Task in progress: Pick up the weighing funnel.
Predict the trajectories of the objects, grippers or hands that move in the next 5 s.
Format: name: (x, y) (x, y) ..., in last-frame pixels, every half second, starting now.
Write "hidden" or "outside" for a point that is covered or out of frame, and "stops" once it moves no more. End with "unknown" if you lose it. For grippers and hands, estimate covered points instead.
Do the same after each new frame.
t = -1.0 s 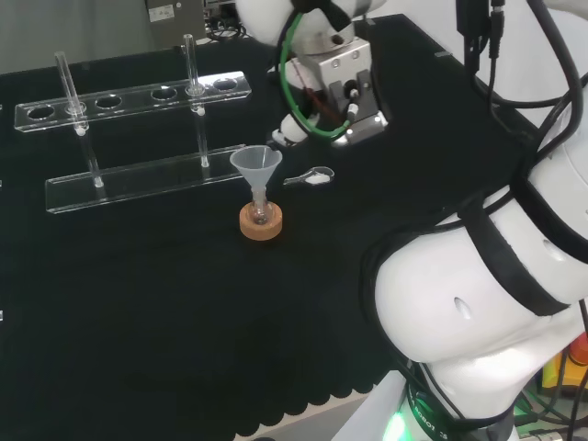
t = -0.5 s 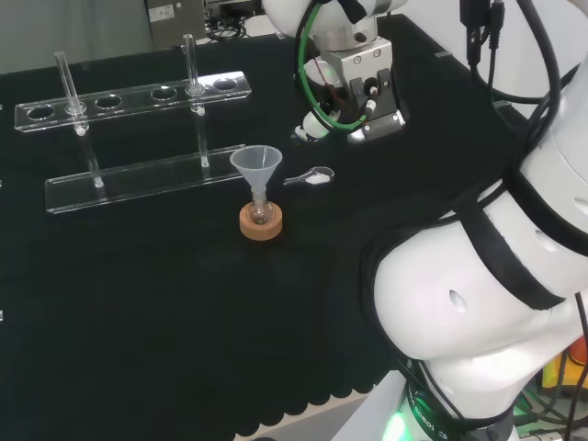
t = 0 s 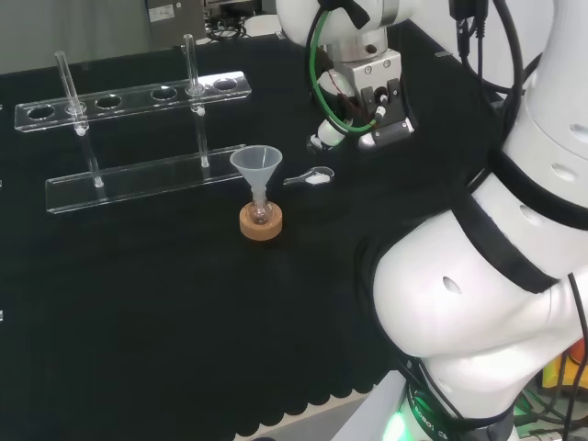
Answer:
robot's hand: (325, 126) (328, 144) (329, 155) (325, 163) (324, 168) (323, 172) (315, 173) stops

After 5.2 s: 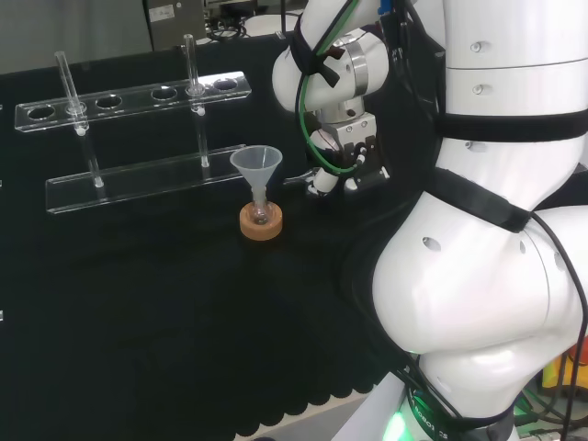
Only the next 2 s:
clear glass weighing funnel with white powder: (311, 176) (311, 178) (314, 173) (318, 166) (327, 152)
robot's hand: (315, 177) (316, 179) (322, 177) (328, 167) (337, 153)

